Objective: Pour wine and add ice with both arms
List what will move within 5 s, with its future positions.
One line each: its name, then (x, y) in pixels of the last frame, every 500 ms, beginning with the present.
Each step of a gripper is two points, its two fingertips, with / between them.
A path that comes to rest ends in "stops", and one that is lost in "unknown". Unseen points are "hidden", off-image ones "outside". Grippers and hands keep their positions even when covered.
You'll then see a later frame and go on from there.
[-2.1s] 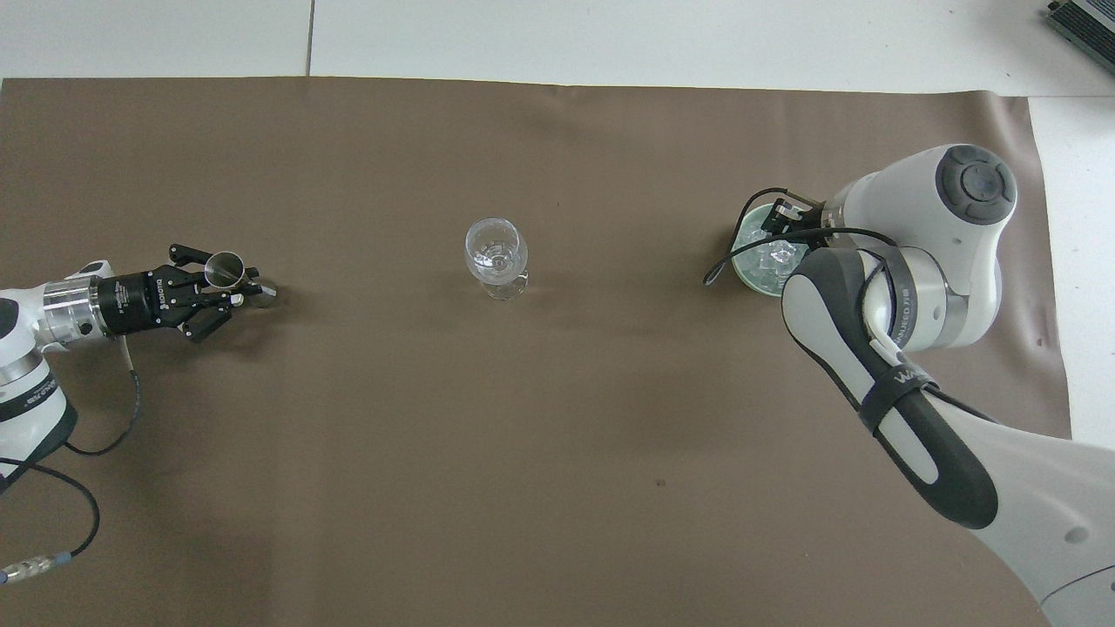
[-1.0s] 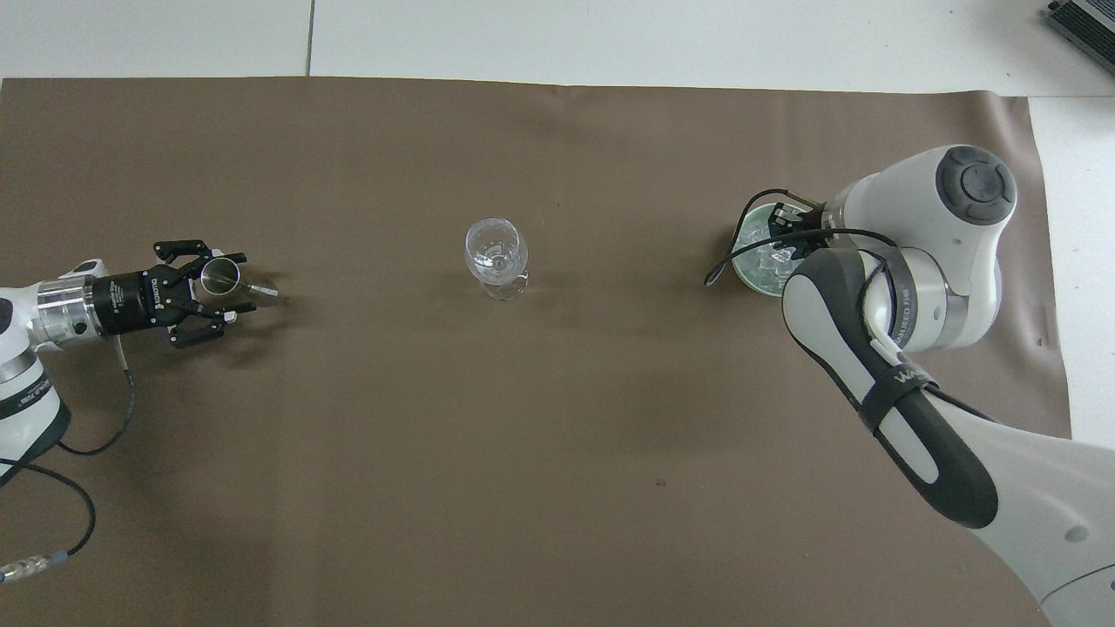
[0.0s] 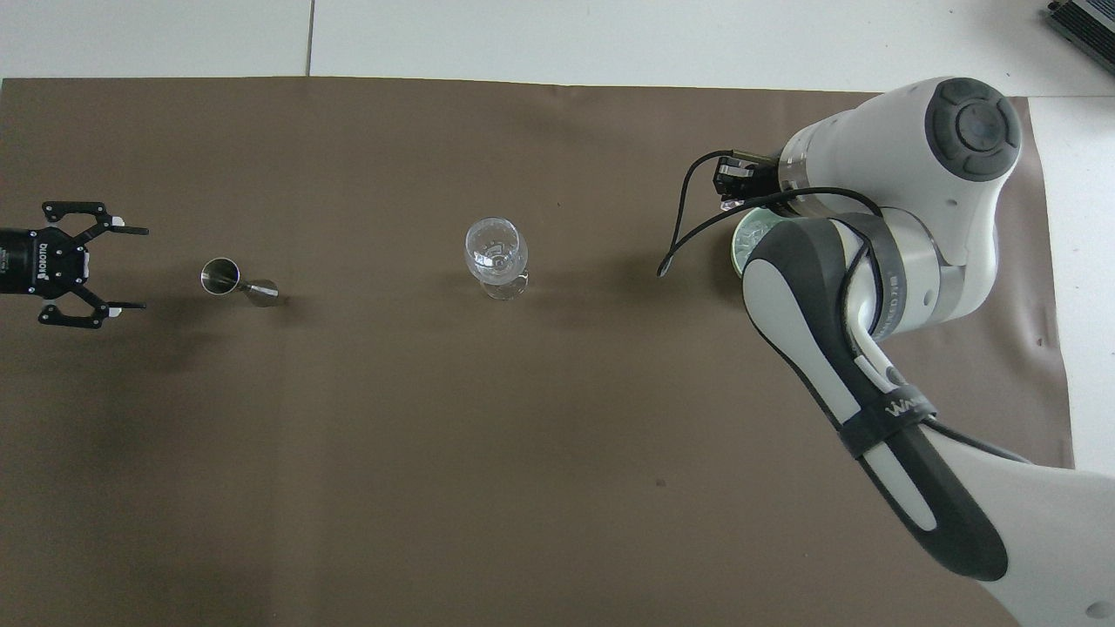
robot's left gripper: (144, 234)/(143, 301) (84, 203)/(74, 278) (49, 185)/(29, 266) (77, 186)/(30, 261) (70, 213)/outside (74, 254)/outside (110, 279)/(3, 282) (149, 290)/(48, 289) (133, 288)/(30, 289) (136, 287)/(34, 288) (125, 287)/(22, 288)
robot's right gripper: (744, 199)/(727, 194) (649, 203)/(631, 203) (583, 201)/(564, 202) (524, 211)/(504, 211) (517, 214)/(497, 213) (520, 215)/(499, 215) (512, 218)/(492, 217) (507, 214)/(488, 213) (504, 230)/(485, 229) stops

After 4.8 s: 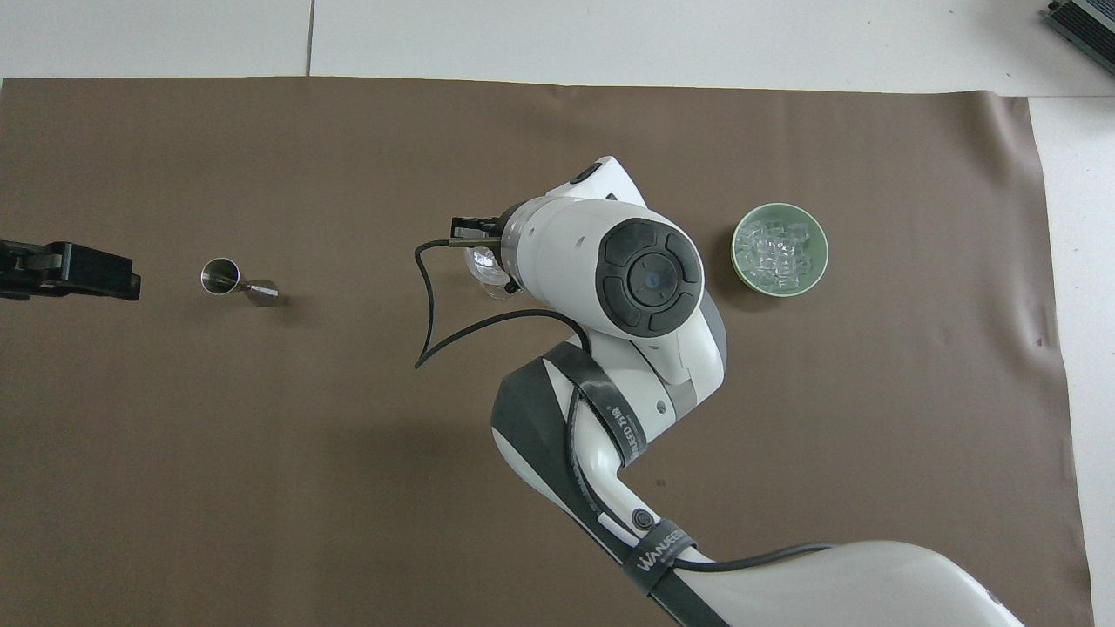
robot's right gripper: (504, 231)/(485, 229) (504, 231)/(485, 229) (503, 231)/(485, 229) (497, 236)/(479, 233) (497, 238)/(478, 236) (501, 244)/(483, 242) (502, 245)/(483, 242) (505, 244)/(483, 240) (506, 242)/(481, 239) (527, 218)/(501, 215) (659, 213)/(619, 213)

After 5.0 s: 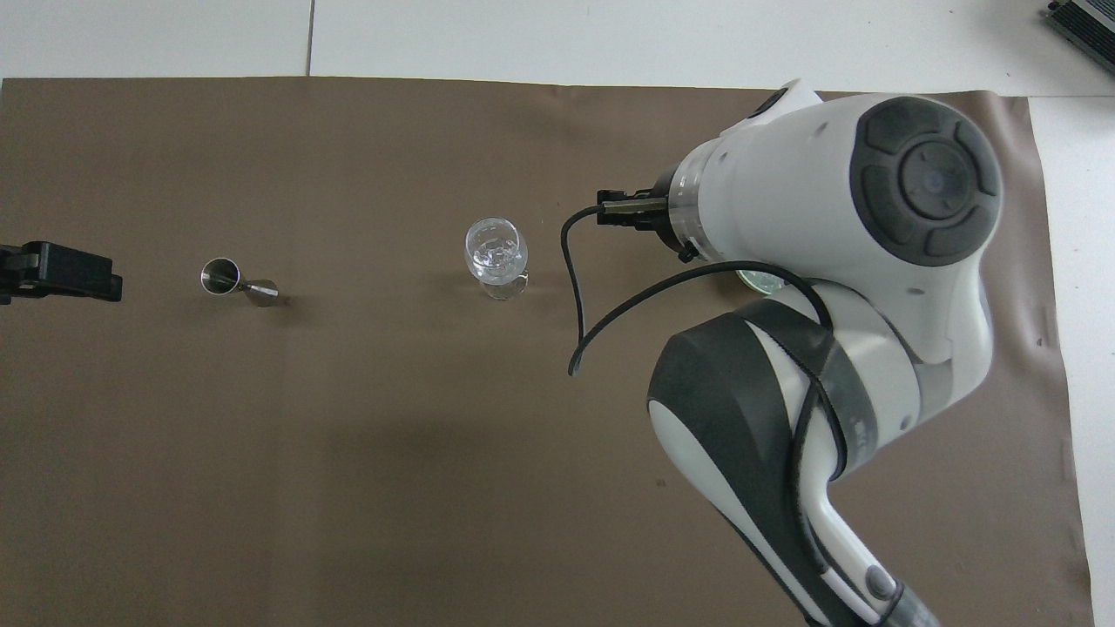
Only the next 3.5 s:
robot's right gripper: (657, 213)/(618, 212) (821, 232)/(730, 238) (988, 274)/(892, 276) (1054, 289)/(958, 289) (1044, 275)/(948, 277) (1028, 274)/(932, 279) (1040, 275)/(944, 279) (1055, 277)/(959, 278)

